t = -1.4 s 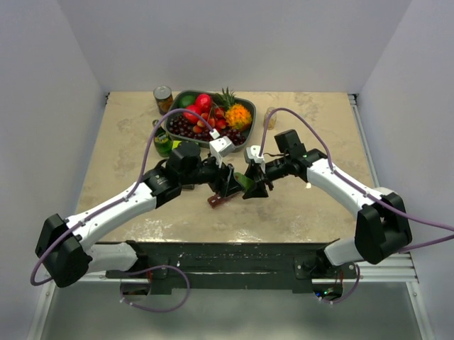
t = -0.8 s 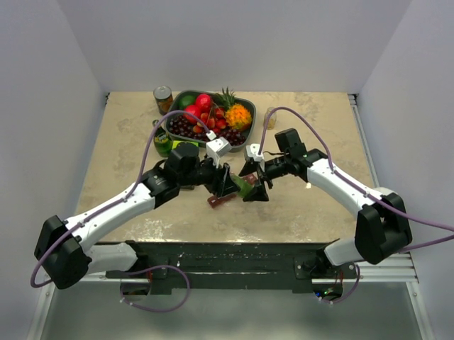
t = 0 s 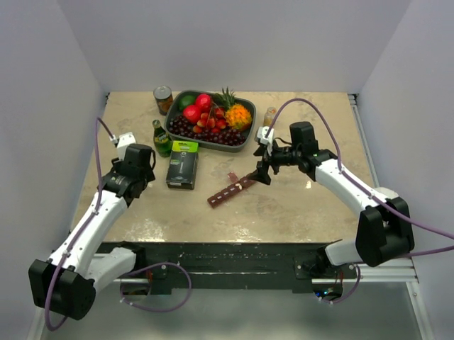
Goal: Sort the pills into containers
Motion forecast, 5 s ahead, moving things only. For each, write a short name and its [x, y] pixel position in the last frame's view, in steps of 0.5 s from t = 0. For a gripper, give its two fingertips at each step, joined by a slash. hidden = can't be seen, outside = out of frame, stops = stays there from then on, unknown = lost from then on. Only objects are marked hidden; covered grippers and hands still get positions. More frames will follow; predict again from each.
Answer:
robot's left gripper: [130, 177]/[145, 173] [124, 182]/[141, 176] [135, 167]/[158, 164] [213, 187]/[223, 207] [219, 180]/[228, 197] [221, 189]/[226, 197] [225, 192]/[229, 201] [225, 190]/[229, 199] stops
robot's right gripper: [248, 177]/[254, 155] [249, 179]/[253, 156] [250, 179]/[255, 156] [243, 172]/[251, 157] [242, 172]/[249, 163] [239, 172]/[245, 166] [236, 176]/[242, 172] [237, 179]/[239, 177] [244, 184]/[245, 181] [243, 175]/[244, 174] [239, 183]/[240, 183]

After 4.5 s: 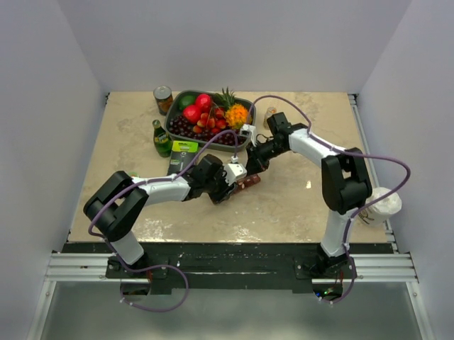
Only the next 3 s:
robot's left gripper: [224, 189]/[229, 197] [224, 189]/[229, 197] [224, 189]/[229, 197] [224, 189]/[229, 197] [224, 189]/[229, 197] [222, 180]/[234, 195] [189, 144]/[210, 159]
robot's right gripper: [244, 176]/[244, 175] [239, 182]/[239, 182] [240, 184]/[240, 184] [241, 180]/[241, 180] [242, 185]/[242, 185] [255, 171]/[256, 169] [269, 159]/[280, 145]

